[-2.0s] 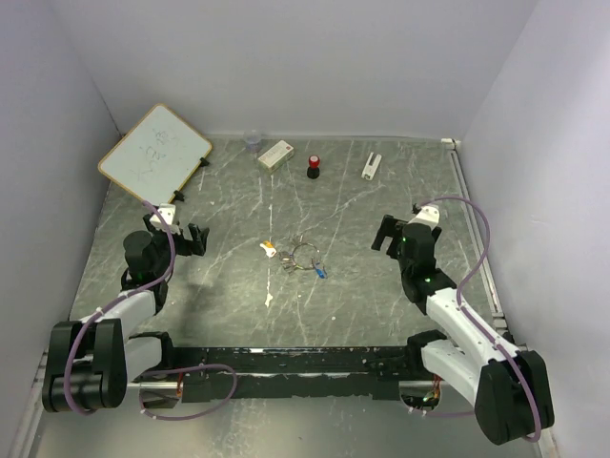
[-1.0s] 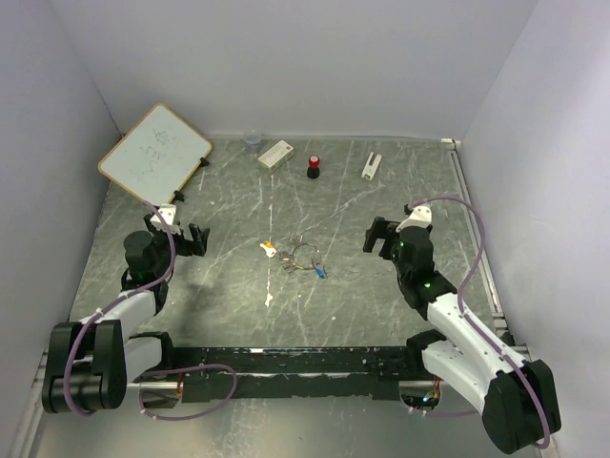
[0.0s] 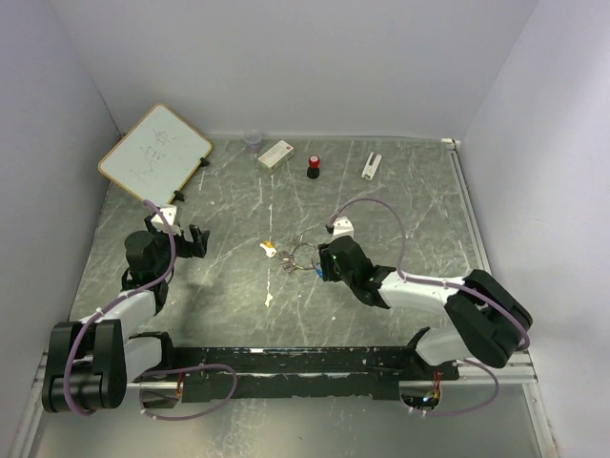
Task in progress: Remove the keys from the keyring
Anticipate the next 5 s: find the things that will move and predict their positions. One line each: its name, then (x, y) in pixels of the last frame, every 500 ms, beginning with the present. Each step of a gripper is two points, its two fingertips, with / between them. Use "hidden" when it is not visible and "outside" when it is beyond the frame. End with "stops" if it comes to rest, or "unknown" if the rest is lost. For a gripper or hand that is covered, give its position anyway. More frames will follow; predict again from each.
large metal keyring with clips: (301, 255) (301, 255) (300, 255) (297, 253) (297, 252) (301, 248) (300, 233) (303, 234) (299, 228) (288, 223) (283, 220)
key with blue tag: (320, 272) hidden hidden hidden hidden hidden hidden hidden hidden (290, 201) (288, 200)
key with yellow tag: (269, 248) (269, 248) (269, 248) (269, 248) (271, 248) (285, 250) (303, 252) (301, 253) (298, 248) (288, 240) (290, 238)
robot's left gripper: (180, 226)/(208, 232) (180, 226)/(208, 232) (181, 226)/(208, 233) (180, 227)/(208, 233) (176, 221)/(204, 227) (200, 200)/(225, 211) (231, 202)/(249, 217) (233, 199)/(250, 213) (225, 193)/(247, 202) (238, 198)/(261, 208) (257, 204)/(276, 223)
robot's right gripper: (321, 264)/(334, 260) (316, 270)/(330, 265) (314, 266)/(322, 263) (317, 263)/(318, 262) (313, 246)/(314, 246) (307, 233)/(308, 232) (306, 217)/(308, 217) (304, 213)/(305, 213) (299, 203)/(300, 202) (292, 199)/(293, 199) (289, 197)/(290, 197)

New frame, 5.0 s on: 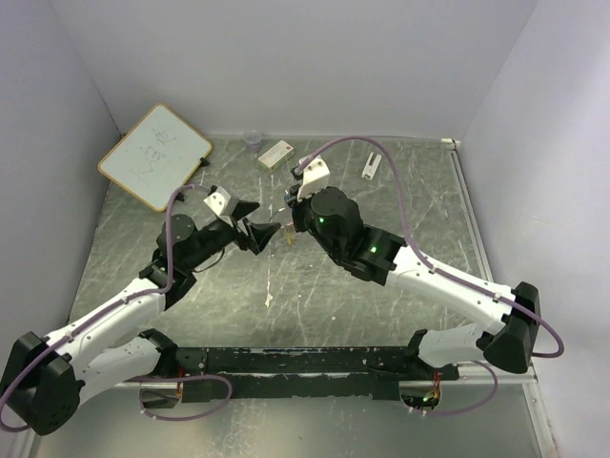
large metal keyring with clips: (283, 219) (284, 221) (285, 226) (290, 227) (288, 229) stops
key with blue tag: (288, 199) (288, 202) (289, 205) (288, 208) (287, 210) (288, 212) (288, 213) (287, 213) (288, 213) (290, 215) (292, 217)
key with yellow tag: (290, 238) (291, 240) (284, 243) (289, 244) (287, 245) (287, 246) (288, 246) (291, 246) (285, 248) (283, 248) (289, 247)
robot's left gripper: (259, 204)/(279, 224) (272, 208)/(288, 225) (271, 205)/(285, 219) (274, 203)/(284, 214) (280, 207)/(289, 217) (285, 209)/(292, 216) (284, 206)/(290, 213) (284, 208)/(291, 215) (287, 210)/(291, 216) (289, 212)/(291, 215) (291, 214)/(291, 214)

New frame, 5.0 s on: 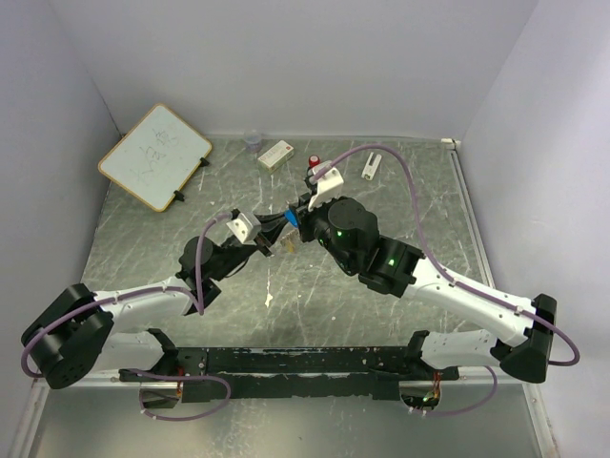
large metal keyring with clips: (285, 232) (286, 229) (284, 224) (280, 228) (278, 227) (277, 227) (276, 227) (275, 227) (275, 225) (274, 224) (271, 222)
key with blue tag: (292, 218) (288, 219) (283, 216) (277, 225) (277, 225) (277, 226) (276, 225) stops
key with yellow tag: (290, 247) (289, 247) (284, 244) (281, 246) (279, 243) (278, 244) (276, 245) (278, 244) (276, 243) (274, 244) (270, 242)
robot's left gripper: (291, 214)/(291, 214) (286, 210)/(286, 210) (282, 207)/(282, 207) (277, 210)/(277, 210) (274, 210)/(274, 210) (274, 210)/(274, 210) (272, 211)/(272, 211) (272, 211)/(272, 211) (270, 209)/(270, 209) (269, 210)/(269, 210) (265, 206)/(265, 206)
robot's right gripper: (290, 205)/(291, 204) (294, 207)/(295, 207) (292, 210)/(294, 209) (292, 214)/(294, 214) (290, 217)/(293, 216) (286, 227)/(297, 220) (276, 230)/(288, 222) (272, 225)/(279, 220) (273, 225)/(274, 224) stops

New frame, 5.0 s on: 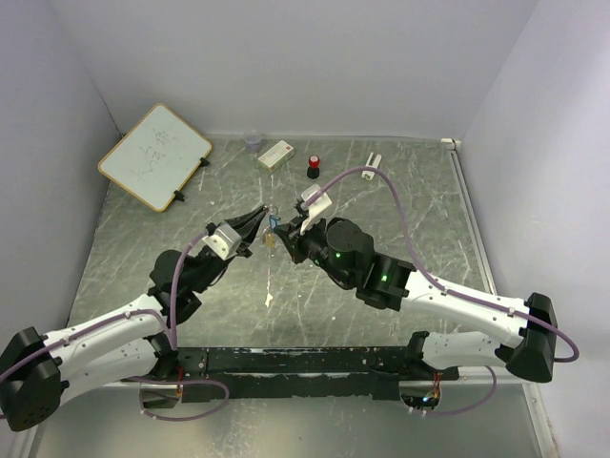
large metal keyring with clips: (271, 221) (265, 218) (267, 226) (271, 236) (273, 239) (273, 239) (273, 239) (275, 232) stops
key with blue tag: (274, 221) (280, 225) (296, 219) hidden hidden (330, 239) stops
key with yellow tag: (270, 241) (263, 231) (268, 247) (269, 256) (271, 259) (273, 259) (272, 260) (275, 252) stops
robot's left gripper: (265, 205)/(265, 205) (258, 201)/(258, 201) (259, 214)/(259, 214) (270, 219)/(270, 219) (272, 222)/(272, 222) (273, 223)/(273, 223) (272, 224)/(272, 224) (275, 215)/(275, 215) stops
robot's right gripper: (275, 228)/(276, 227) (279, 232)/(280, 231) (329, 210)/(331, 210) (342, 228)/(343, 228) (337, 235)/(339, 235) (323, 223)/(354, 221) (326, 217)/(348, 214) (295, 270)/(316, 252) (282, 262)/(300, 244) (273, 260)/(288, 243) (272, 255)/(281, 245)

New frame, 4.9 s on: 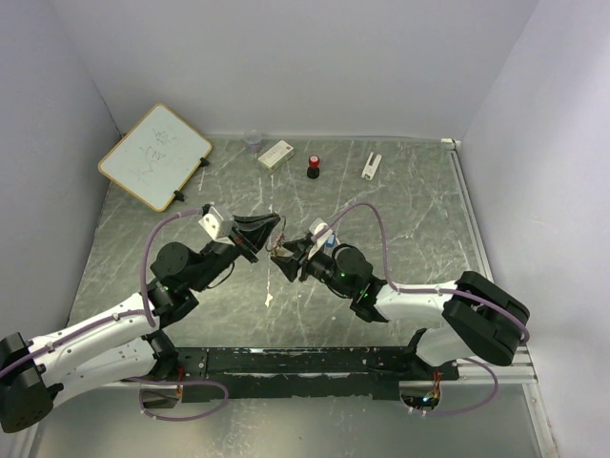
large metal keyring with clips: (276, 234) (273, 233) (279, 242) (295, 253) (316, 264) (309, 264) (304, 258) (300, 255) (299, 257) stops
key with yellow tag: (278, 252) (279, 250) (295, 249) (310, 243) (305, 243) (301, 241) hidden hidden hidden hidden hidden
robot's left gripper: (278, 216)/(278, 216) (271, 210)/(271, 210) (243, 200)/(273, 213) (251, 213)/(277, 229) (276, 221)/(295, 244) (285, 228)/(298, 249) (288, 231)/(300, 252) (286, 231)/(299, 252) (291, 232)/(302, 252) (290, 228)/(301, 246) (295, 234)/(303, 246)
robot's right gripper: (271, 256)/(282, 244) (277, 249)/(278, 249) (294, 241)/(295, 241) (309, 239)/(310, 238) (303, 239)/(304, 238) (300, 236)/(301, 235) (301, 233)/(302, 232) (307, 232)/(308, 231) (304, 230)/(305, 229) stops

